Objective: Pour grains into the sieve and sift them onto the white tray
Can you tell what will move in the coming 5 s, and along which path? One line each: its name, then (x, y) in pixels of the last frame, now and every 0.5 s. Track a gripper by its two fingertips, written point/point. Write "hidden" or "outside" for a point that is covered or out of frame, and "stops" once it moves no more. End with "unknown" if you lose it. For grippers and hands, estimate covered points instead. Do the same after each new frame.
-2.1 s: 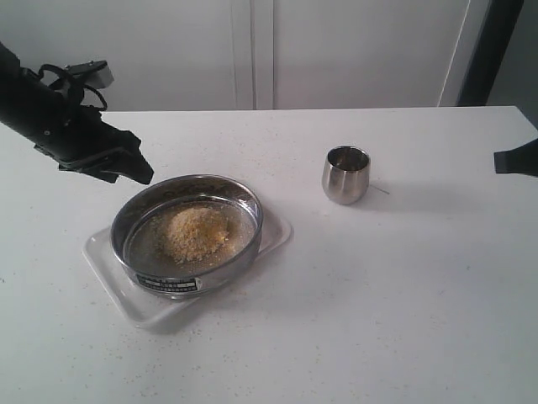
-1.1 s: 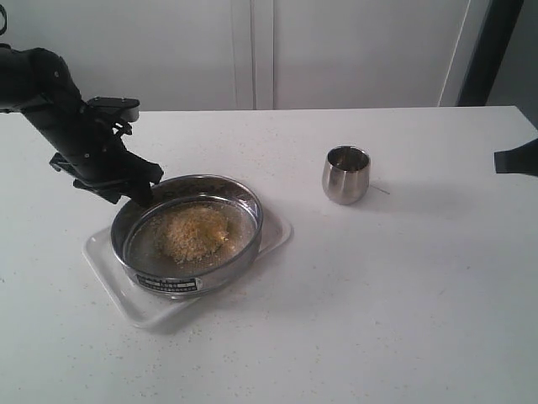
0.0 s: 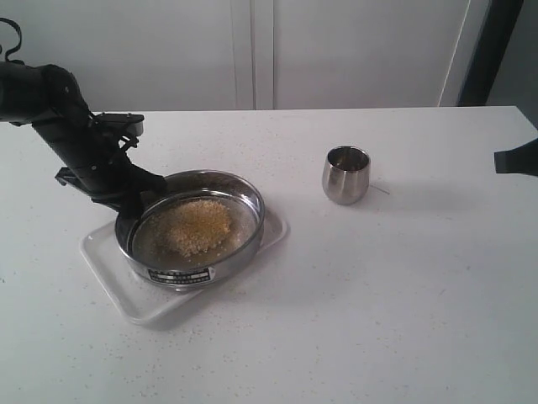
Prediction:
round metal sieve: (190, 229) (185, 221) (174, 210) (169, 201) (175, 199) (166, 199) (157, 214) (157, 218) (159, 211) (160, 199) (155, 208)
robot's left gripper: (133, 212)/(140, 212) (128, 198)/(135, 198) (113, 188)/(120, 188) (107, 182)/(114, 181) (100, 186)/(107, 186) (113, 184)/(120, 184) (118, 181)/(124, 181) (117, 190)/(124, 189) (103, 195)/(110, 195) (105, 193)/(112, 192) (107, 185)/(113, 185)

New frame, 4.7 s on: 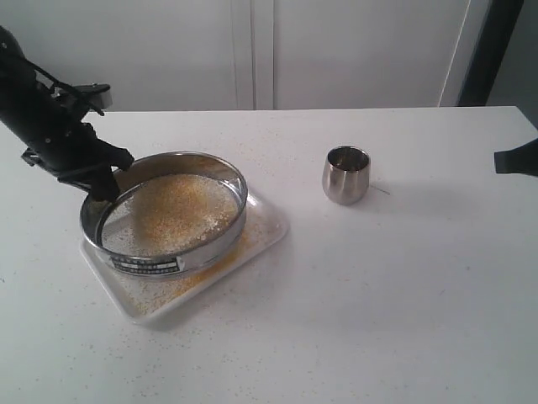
round metal sieve: (164, 214) (149, 205) (152, 207) (147, 229) (162, 218) (165, 204) (167, 201) (169, 209) (164, 242) (171, 219) (173, 202)
robot's left gripper: (107, 192)/(114, 191) (99, 185)/(105, 184) (114, 183)/(121, 182) (90, 196)/(97, 197) (120, 186)/(127, 186) (111, 190)/(118, 189) (116, 214)/(123, 213) (112, 197)/(119, 197) (108, 209)/(115, 209) (112, 185)/(119, 186) (111, 179)/(118, 178)

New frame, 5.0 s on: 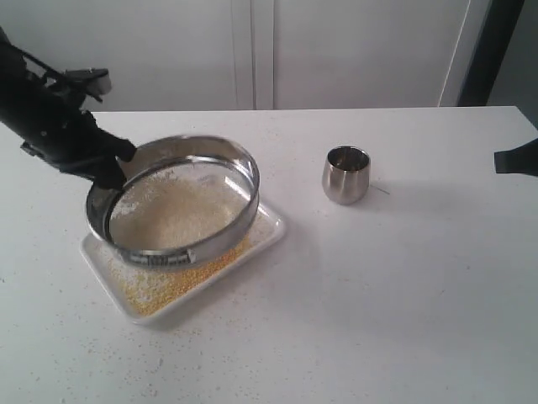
round metal sieve: (173, 202) (144, 190) (147, 195) (150, 200) (153, 204) (156, 206) (161, 205) (163, 226) (147, 242) (151, 237) (168, 226)
robot's left gripper: (111, 179)/(118, 178) (94, 169)/(101, 170) (107, 179)/(113, 181) (116, 190)/(122, 190) (95, 175)/(101, 175) (84, 204)/(90, 207) (112, 176)/(119, 176) (117, 184)/(123, 185) (110, 202)/(116, 202) (107, 186)/(113, 186) (107, 206)/(114, 205)

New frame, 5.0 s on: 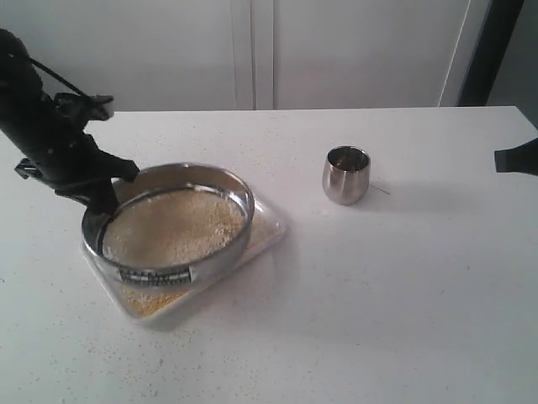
round metal sieve: (168, 226) (162, 220) (156, 214) (169, 221) (181, 228) (193, 235) (287, 264) (330, 271) (359, 272) (356, 270) (354, 261)
robot's left gripper: (107, 206)/(114, 205) (107, 208)/(114, 209) (108, 181)/(115, 182) (110, 189)/(117, 190) (127, 187)/(133, 187) (148, 198)/(154, 199) (231, 211)/(238, 213) (292, 209)/(298, 212) (308, 216)/(314, 219) (301, 221)/(307, 223) (301, 209)/(307, 211)

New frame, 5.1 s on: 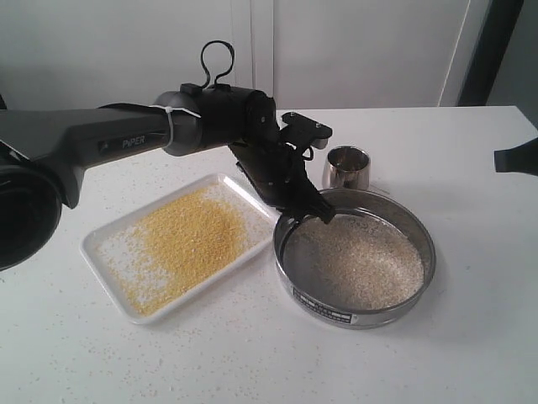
robot's left gripper: (301, 209)/(307, 211) (286, 200)/(321, 216) (281, 189)/(316, 203) (245, 190)/(248, 191) (219, 186)/(221, 188) (171, 222)/(174, 223) (116, 244)/(120, 246) (118, 206)/(122, 208) (98, 156)/(102, 158) (36, 143)/(40, 143) outside

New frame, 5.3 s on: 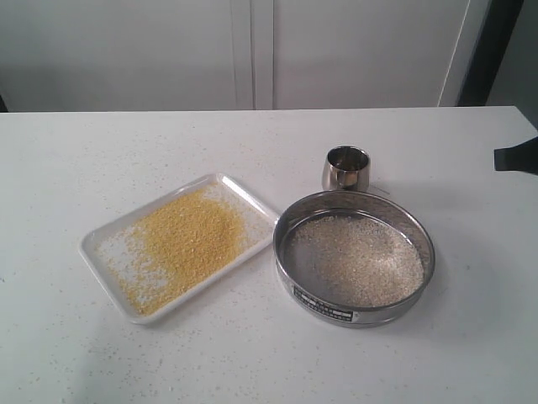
robot's right gripper: (535, 155)/(535, 155) (535, 155)/(535, 155) (535, 155)/(535, 155) (535, 155)/(535, 155) (535, 155)/(535, 155) (535, 155)/(535, 155) (535, 155)/(535, 155) (535, 155)/(535, 155) outside outside outside

